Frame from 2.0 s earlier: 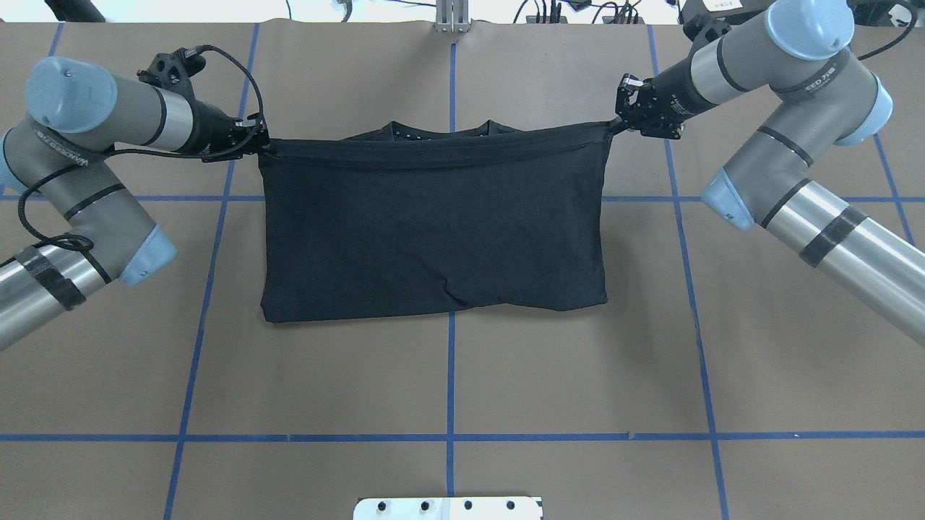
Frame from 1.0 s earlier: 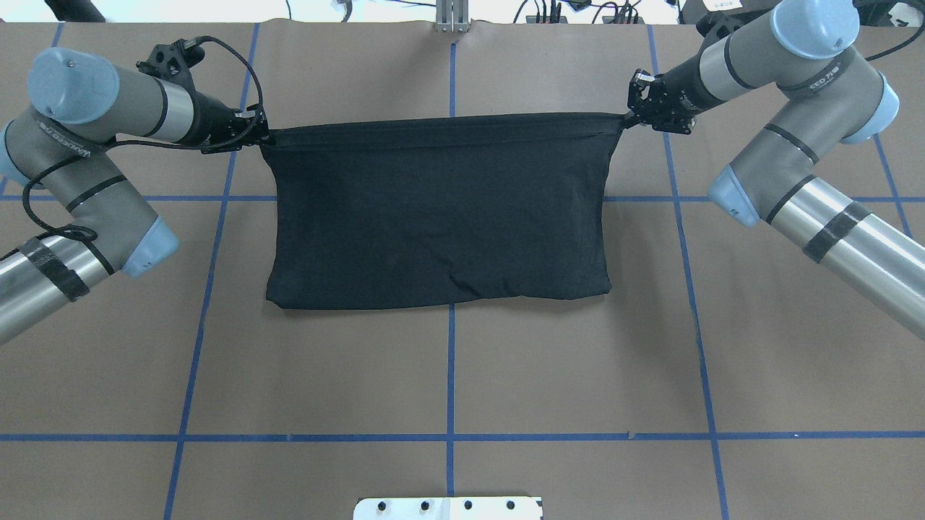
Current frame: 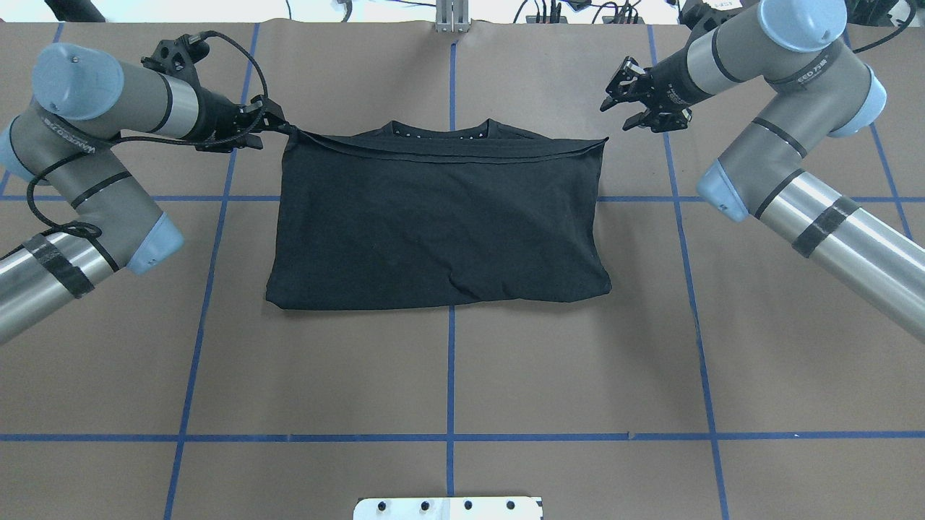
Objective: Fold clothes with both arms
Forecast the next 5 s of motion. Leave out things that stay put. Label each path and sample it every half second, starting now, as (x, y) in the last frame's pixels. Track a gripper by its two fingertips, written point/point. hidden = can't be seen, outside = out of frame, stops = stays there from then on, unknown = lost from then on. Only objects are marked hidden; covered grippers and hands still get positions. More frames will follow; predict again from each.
black T-shirt: (439, 218) (439, 218) (439, 218) (439, 218) (439, 218) (439, 218) (440, 219) (440, 219) (443, 225) (465, 276) (483, 358)
robot's left gripper: (266, 142)/(288, 131) (252, 139)/(293, 118) (259, 122)/(300, 100) (258, 120)/(299, 97) (256, 121)/(298, 98) (254, 122)/(296, 99) (253, 122)/(295, 99) (252, 120)/(294, 97) (247, 121)/(289, 98) (242, 125)/(284, 102) (239, 129)/(281, 106)
robot's right gripper: (603, 109)/(623, 125) (596, 122)/(634, 153) (606, 209)/(646, 236) (588, 278)/(631, 300) (580, 289)/(621, 309) (582, 278)/(623, 298) (574, 281)/(613, 300) (586, 283)/(602, 291) (603, 287)/(604, 287) (601, 397)/(603, 397) outside

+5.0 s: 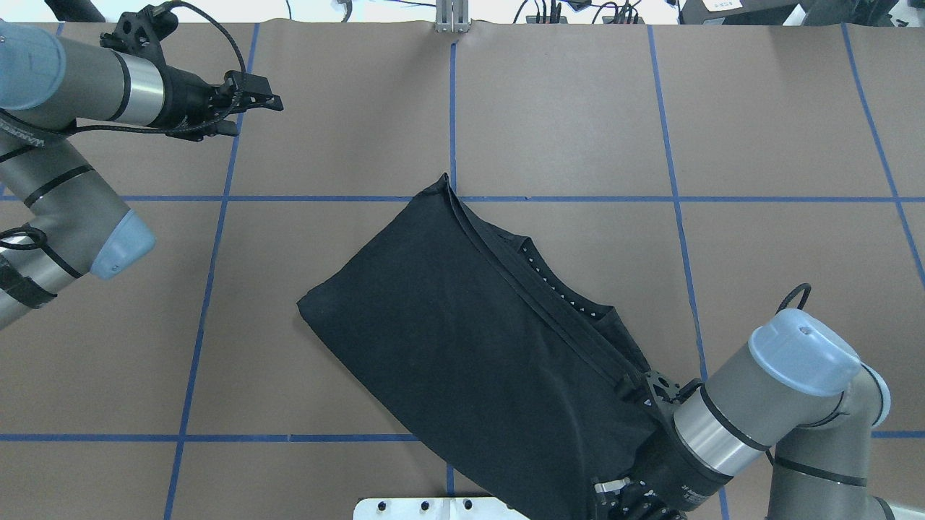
black T-shirt: (483, 358) (486, 360) (488, 361) (488, 361) (488, 361) (488, 361) (486, 359) (472, 346) (458, 330) (441, 296) (436, 271)
robot's left gripper: (239, 129)/(281, 106) (244, 142)/(285, 121) (260, 200)/(301, 176) (281, 275)/(321, 249) (289, 314)/(330, 290) (292, 321)/(331, 299) (305, 327)/(337, 309) (320, 312)/(321, 311) (294, 237)/(295, 236) (325, 172)/(326, 172) (346, 129)/(347, 128)
robot's right gripper: outside (571, 496)/(602, 504) (576, 371)/(625, 395) (587, 302)/(631, 330) (588, 292)/(632, 321) (588, 291)/(632, 321) (590, 291)/(633, 320) (591, 289)/(635, 319) (593, 284)/(636, 314) (594, 278)/(637, 308) (595, 273)/(638, 303)

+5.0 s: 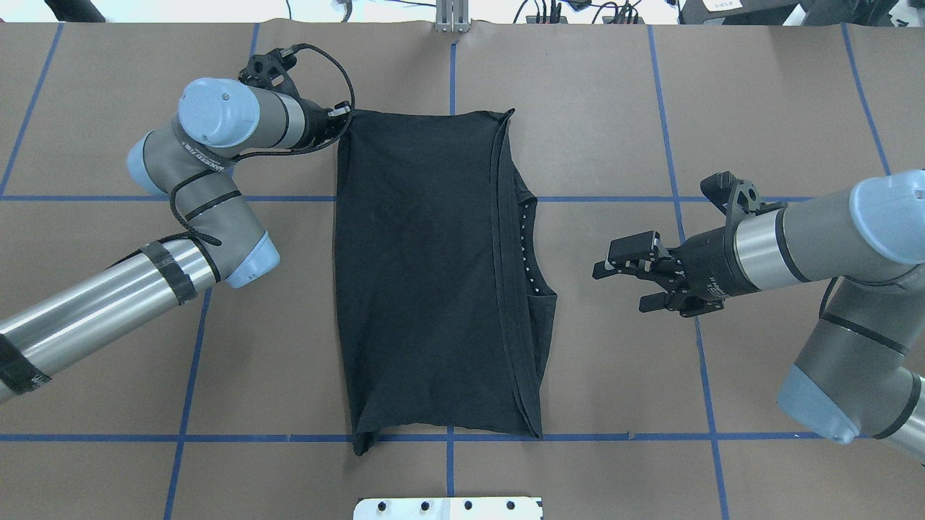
black T-shirt: (437, 272) (426, 256) stops
robot's left gripper: (346, 130)/(347, 130) (336, 114)/(337, 113) (314, 101)/(335, 90) (266, 88)/(307, 72) (232, 113)/(274, 102) (223, 122)/(265, 111) stops
robot's right gripper: (595, 273)/(638, 303) (595, 270)/(637, 300) (587, 264)/(630, 293) (549, 271)/(599, 285) (510, 311)/(565, 305) (492, 349)/(546, 333) (493, 374)/(545, 355) (494, 383)/(546, 363) (499, 385)/(550, 365) (503, 383)/(554, 363) (519, 372)/(569, 351)

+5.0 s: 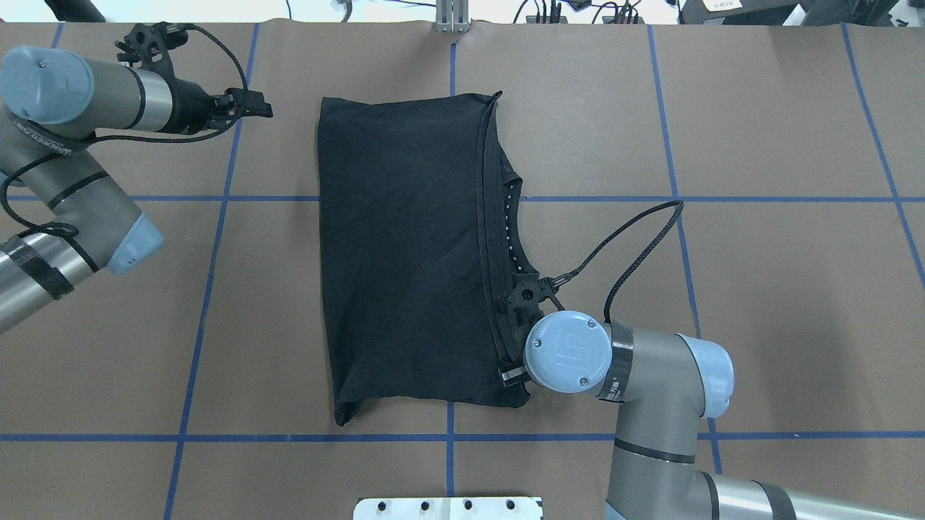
robot's right gripper: (517, 372)/(568, 352) (541, 357)/(591, 335) (545, 339)/(595, 318) (515, 329)/(566, 307) (500, 332)/(550, 310) (503, 335)/(552, 312) (509, 332)/(558, 310) (534, 313)/(582, 291) (548, 304)/(596, 283) (521, 280)/(572, 260) (482, 266)/(532, 246)

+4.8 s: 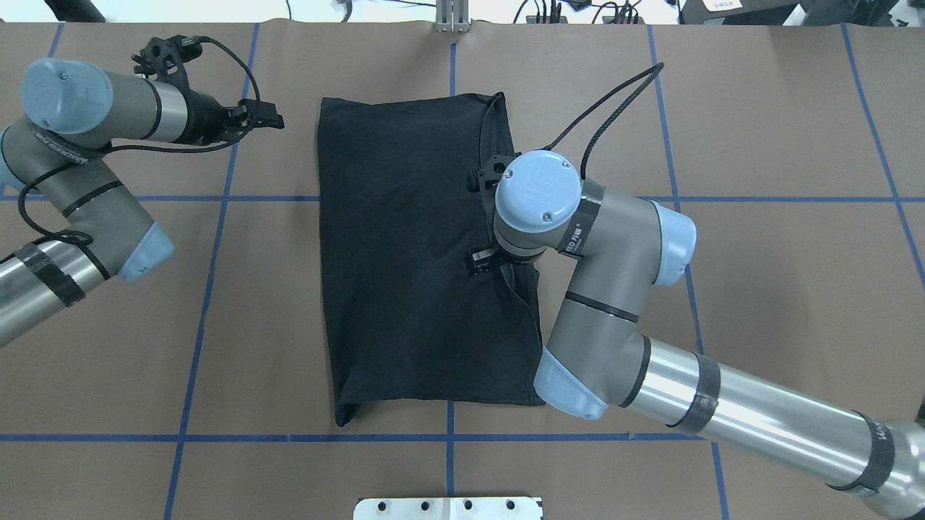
black T-shirt: (425, 251) (425, 251) (425, 251) (425, 251) (432, 251) (441, 251) stops
robot's right gripper: (489, 267)/(539, 248) (485, 267)/(534, 248) (494, 273)/(542, 255) (503, 277)/(551, 259) (522, 273)/(569, 256) (549, 258)/(598, 243) (552, 244)/(602, 232) (515, 210)/(565, 196) (495, 188)/(542, 173) (503, 190)/(549, 175) (520, 184)/(566, 169)

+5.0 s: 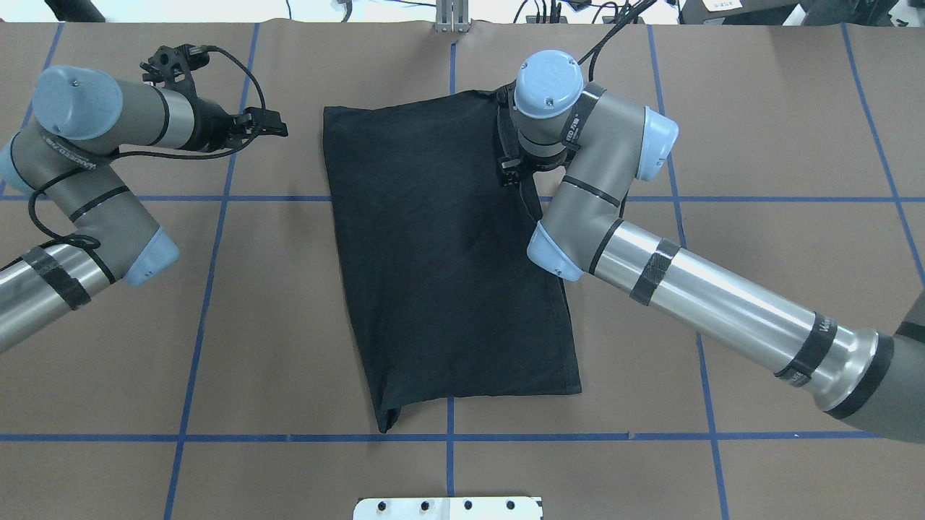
robot's left gripper: (244, 142)/(286, 131) (253, 135)/(294, 124) (258, 123)/(300, 111) (270, 116)/(312, 102) (283, 177)/(321, 153) (335, 307)/(374, 280) (353, 389)/(392, 361) (364, 415)/(398, 389) (373, 427)/(403, 405) (380, 430)/(410, 408) (384, 437)/(413, 416)
robot's right gripper: (518, 185)/(564, 169) (556, 175)/(601, 160) (543, 154)/(589, 141) (524, 136)/(572, 126) (547, 154)/(597, 156) (572, 179)/(624, 187) (575, 182)/(627, 191) (575, 182)/(627, 191) (576, 182)/(629, 191) (580, 184)/(632, 194) (583, 186)/(635, 195)

